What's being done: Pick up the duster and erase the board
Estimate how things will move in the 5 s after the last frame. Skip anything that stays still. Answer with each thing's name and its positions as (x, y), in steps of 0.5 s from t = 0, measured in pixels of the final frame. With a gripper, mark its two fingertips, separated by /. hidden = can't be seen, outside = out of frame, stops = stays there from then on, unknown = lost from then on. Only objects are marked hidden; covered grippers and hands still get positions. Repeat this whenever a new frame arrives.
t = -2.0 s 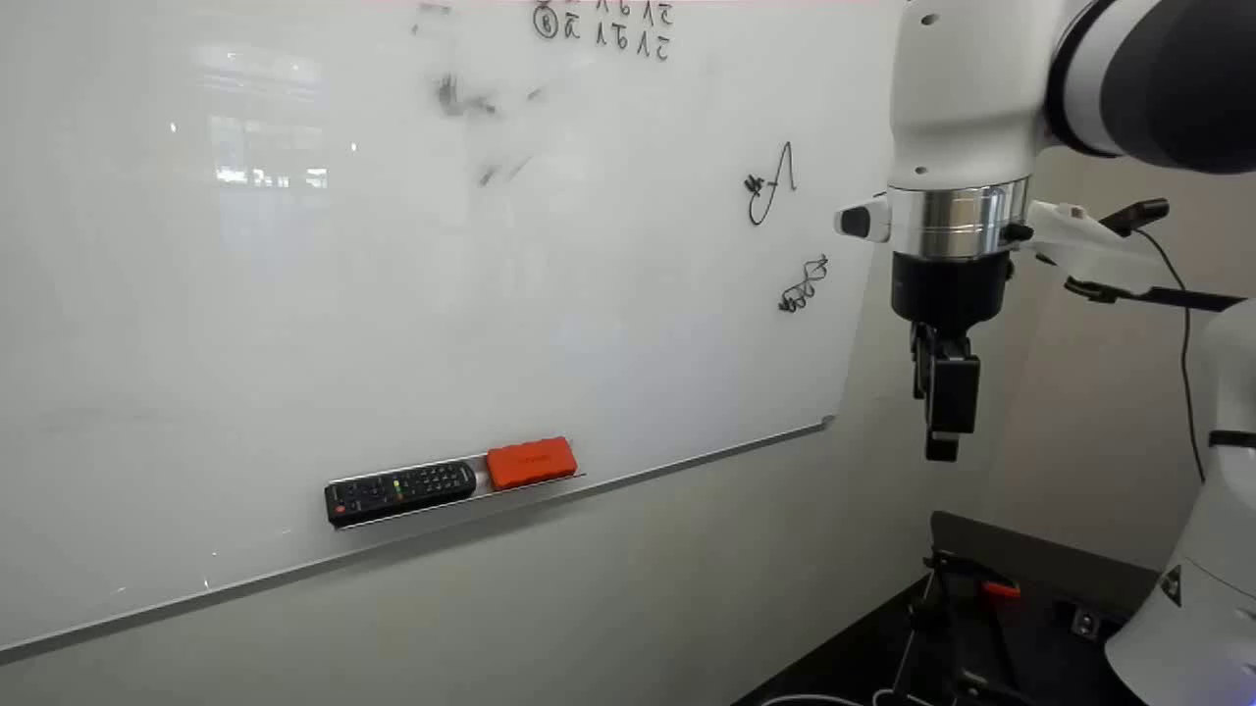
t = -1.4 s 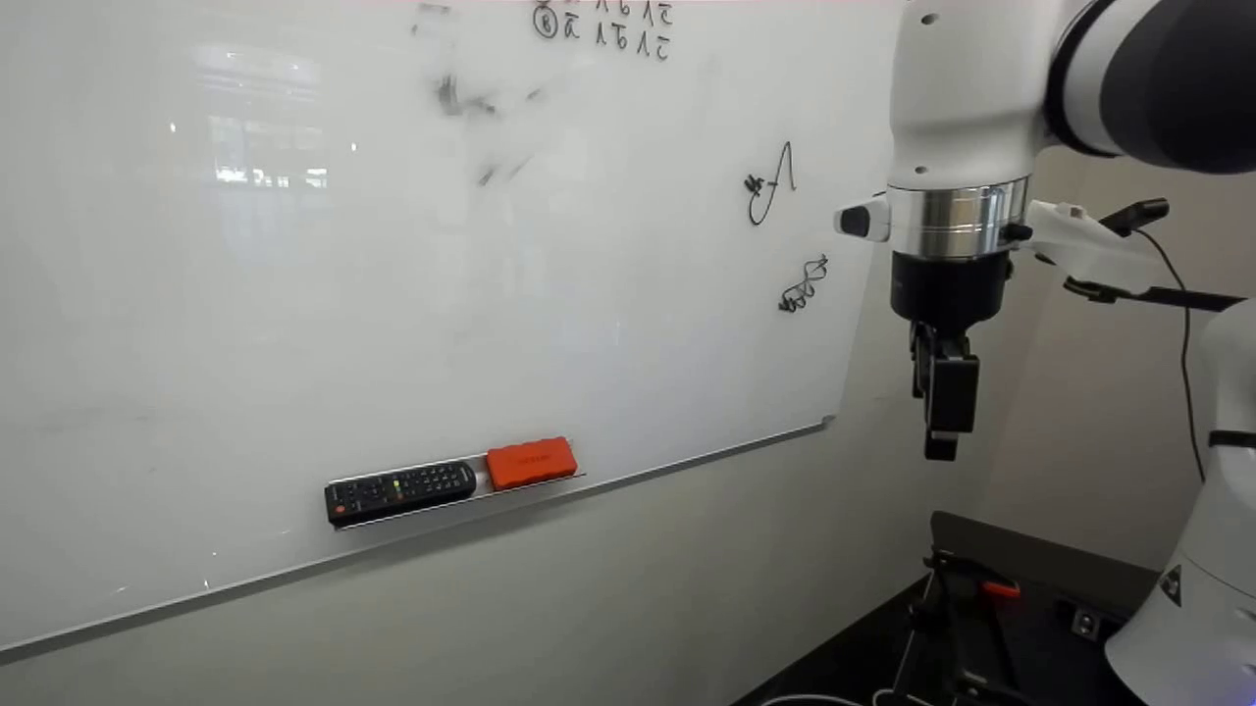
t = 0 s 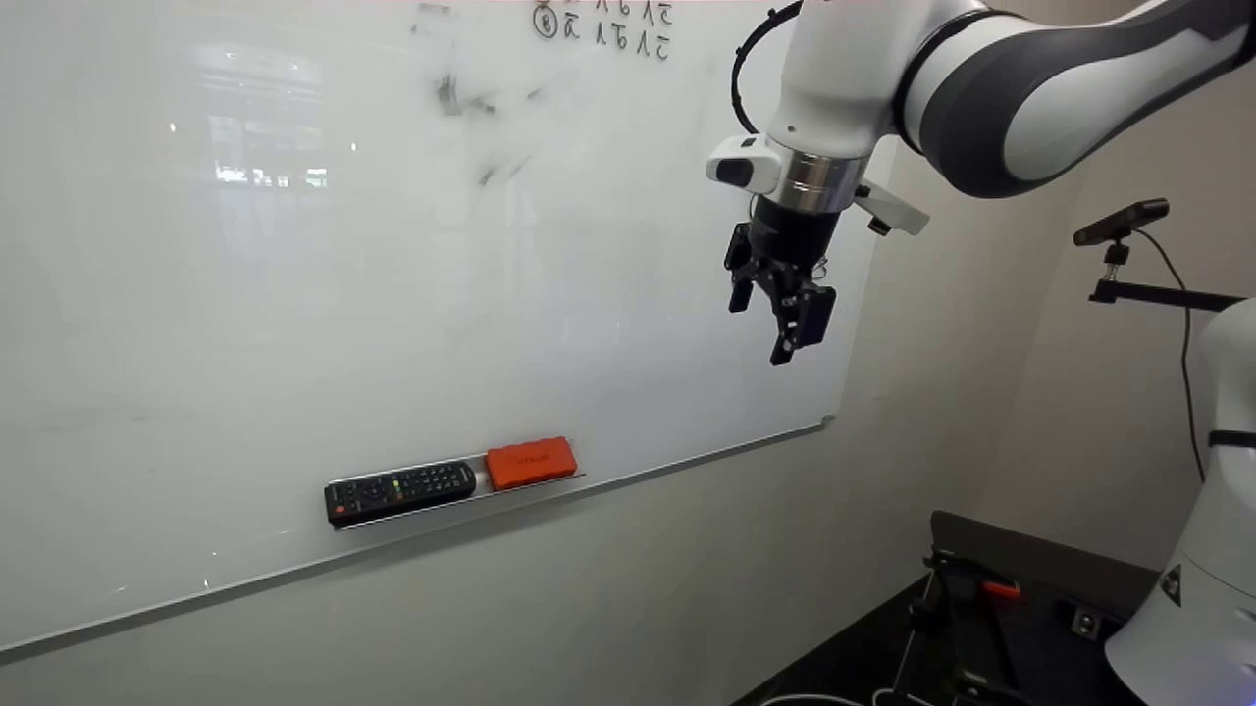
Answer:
gripper: (736, 311)/(776, 358) (721, 312)/(751, 364) (673, 372)/(693, 431) (637, 400)/(659, 465) (635, 395)/(656, 460) (615, 384)/(641, 444) (601, 397)/(625, 454) (590, 402)/(612, 459) (582, 404)/(601, 461) (562, 418)/(576, 464) (546, 418)/(566, 467)

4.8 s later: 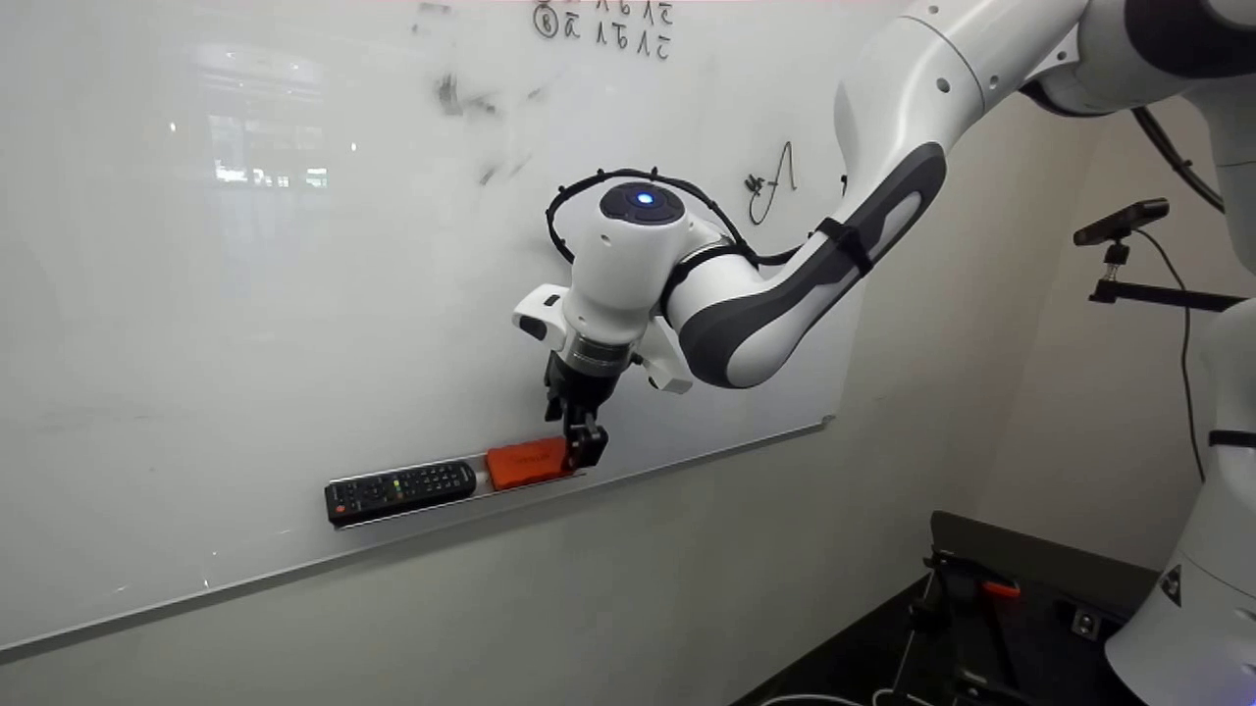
orange duster: (530, 463) (530, 463) (530, 463) (530, 463) (530, 463) (530, 464) (538, 452) (558, 419) (579, 386) (628, 346) (677, 306)
gripper: (552, 419)/(568, 465) (540, 415)/(562, 467) (535, 420)/(556, 471) (531, 428)/(555, 480) (525, 439)/(549, 488) (521, 450)/(536, 482) (521, 448)/(536, 481) (526, 407)/(534, 444) (576, 367)/(581, 408) (660, 296)/(657, 338) (680, 288)/(676, 329)

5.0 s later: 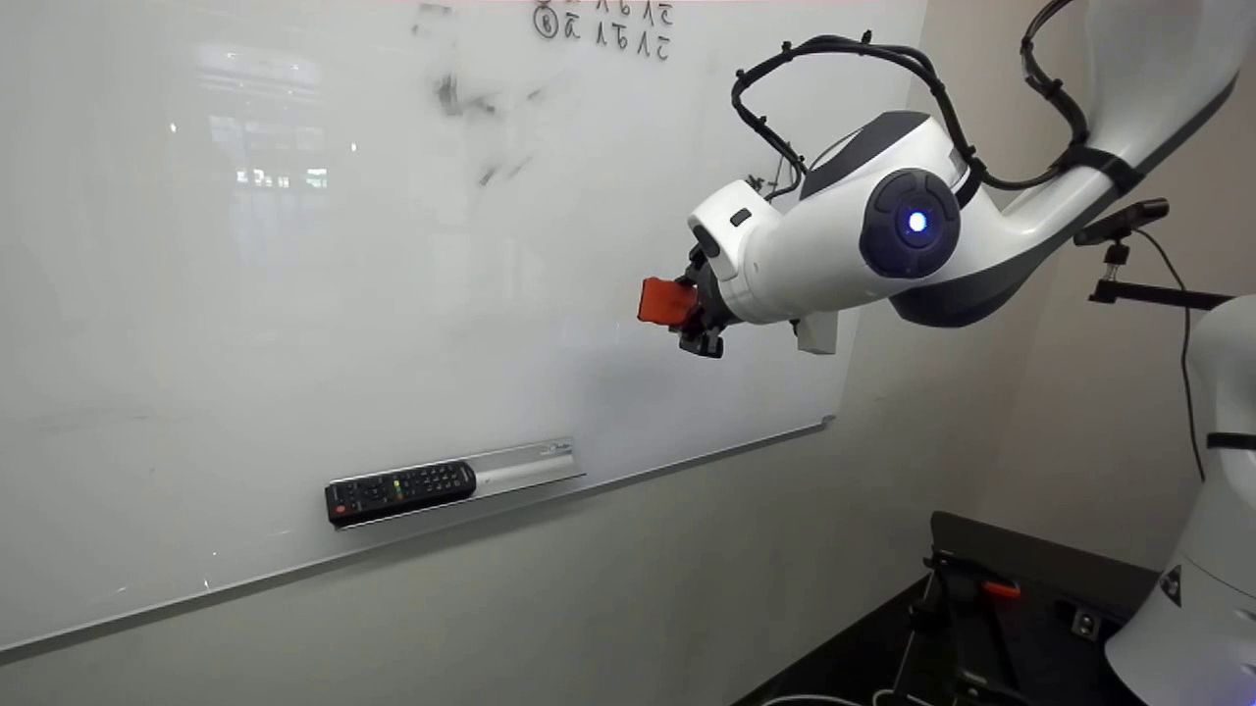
orange duster: (677, 306) (705, 247) (724, 216) (736, 208) (771, 178) (794, 145) (791, 134) (774, 166) (756, 212) (759, 196) (771, 159)
gripper: (680, 288)/(676, 329) (706, 230)/(704, 269) (726, 195)/(727, 233) (730, 196)/(732, 234) (770, 165)/(772, 203) (798, 122)/(796, 160) (787, 118)/(785, 155) (768, 153)/(771, 188) (747, 205)/(754, 239) (747, 204)/(751, 239) (770, 146)/(765, 182)

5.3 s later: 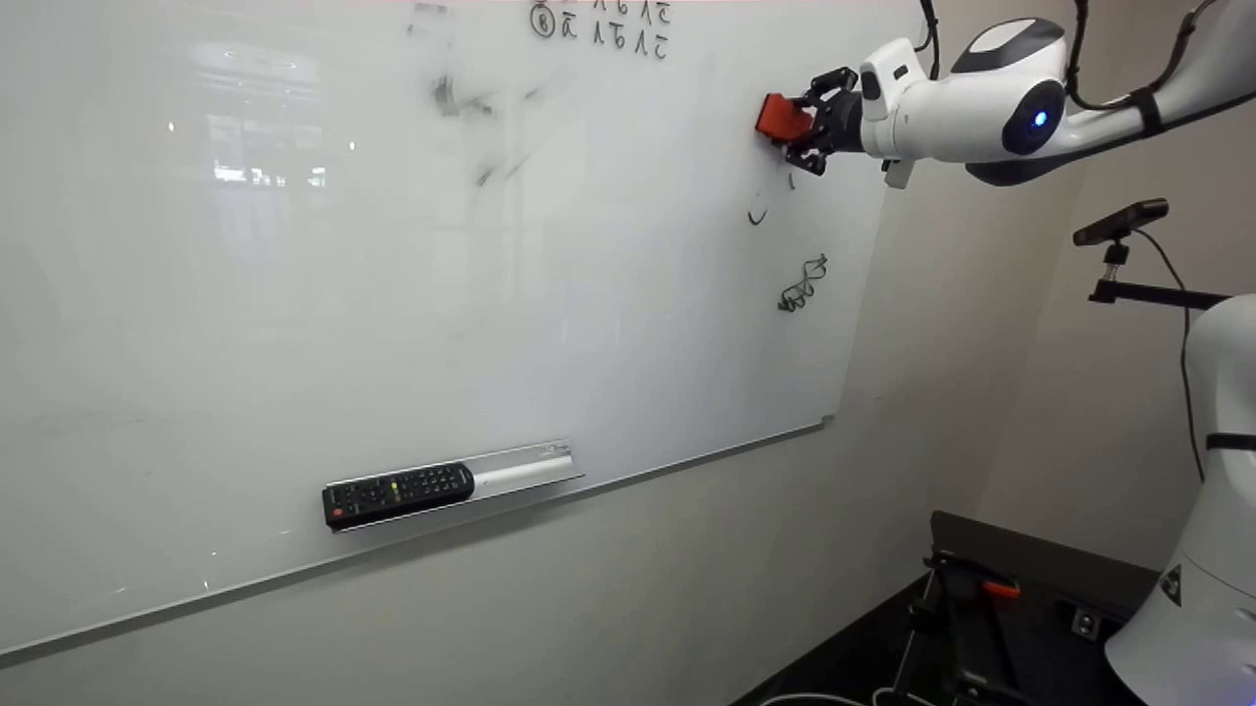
orange duster: (785, 122) (787, 127) (777, 171) (763, 237) (754, 241) (750, 208) (746, 131) (753, 163) (756, 202) (738, 211) (685, 261)
gripper: (788, 107)/(776, 143) (789, 113)/(776, 148) (777, 167)/(767, 200) (764, 216)/(756, 249) (747, 272)/(744, 305) (751, 199)/(741, 234) (751, 118)/(735, 155) (758, 149)/(744, 184) (758, 191)/(747, 224) (740, 196)/(729, 231) (682, 247)/(680, 285)

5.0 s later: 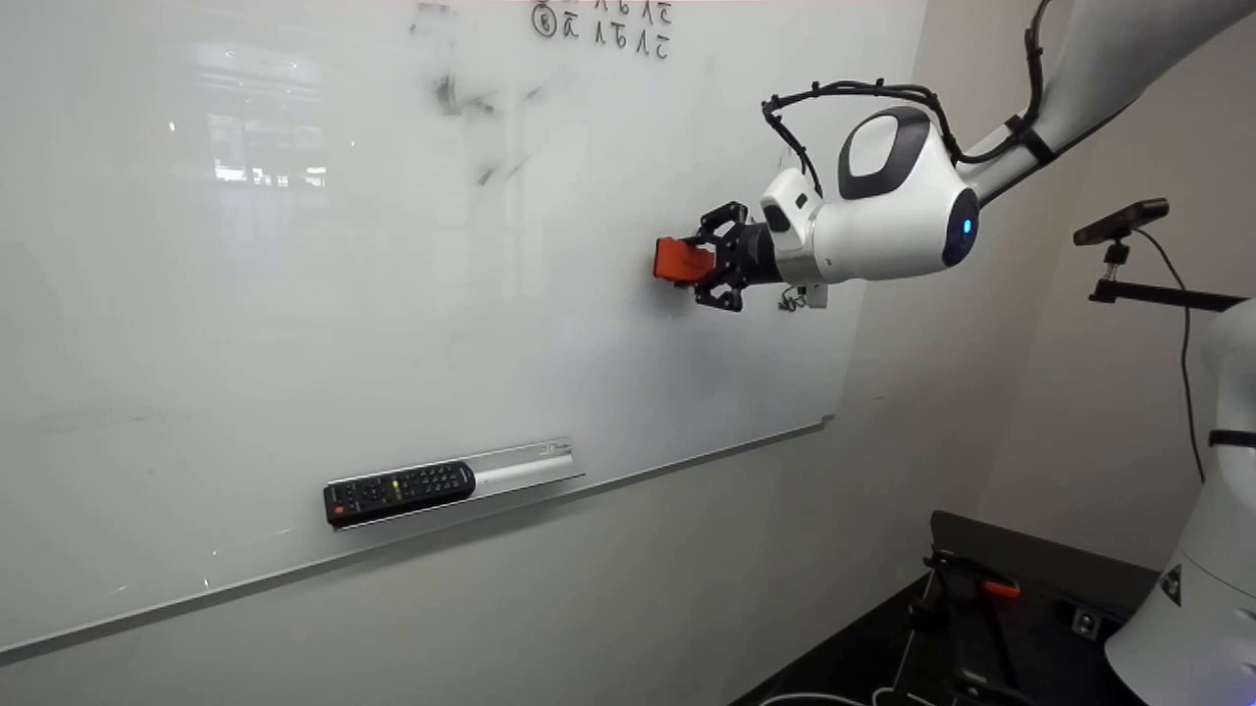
orange duster: (685, 261) (681, 334) (668, 343) (587, 373) (549, 445) (530, 467) (518, 459) (512, 454) (516, 455) stops
gripper: (682, 247)/(680, 285) (672, 322)/(682, 359) (666, 329)/(676, 366) (579, 364)/(589, 401) (552, 450)/(562, 487) (514, 452)/(528, 491) (514, 448)/(528, 487) (506, 430)/(519, 469) (513, 438)/(525, 476) (511, 434)/(526, 482) (506, 425)/(525, 486)

